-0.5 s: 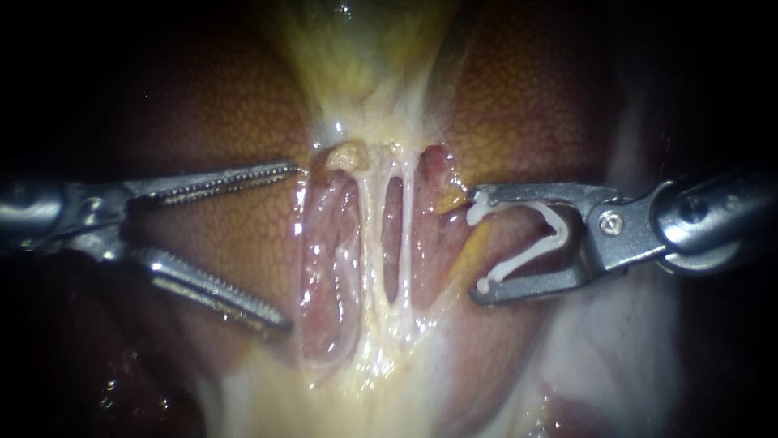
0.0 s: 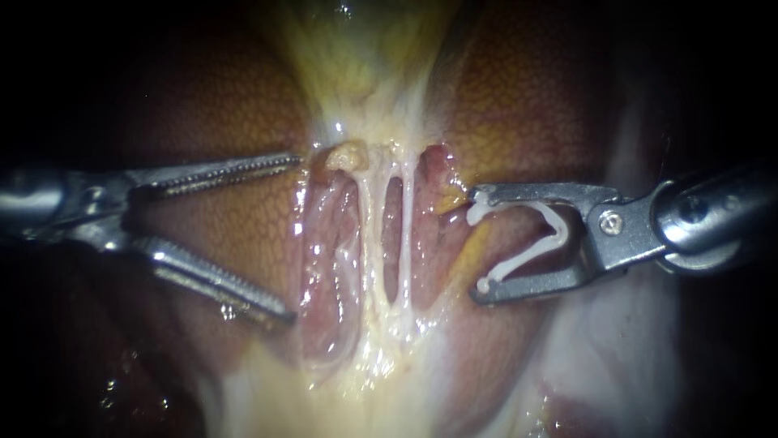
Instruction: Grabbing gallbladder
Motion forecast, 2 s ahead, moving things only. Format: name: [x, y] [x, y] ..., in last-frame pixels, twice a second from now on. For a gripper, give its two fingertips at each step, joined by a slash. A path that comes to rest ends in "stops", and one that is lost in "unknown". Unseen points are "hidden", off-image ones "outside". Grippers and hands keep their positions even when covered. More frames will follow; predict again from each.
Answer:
left gripper: [300, 161]/[294, 320] [325, 140]/[325, 269] [349, 120]/[355, 217] [354, 129]/[359, 187] [355, 145]/[357, 163]

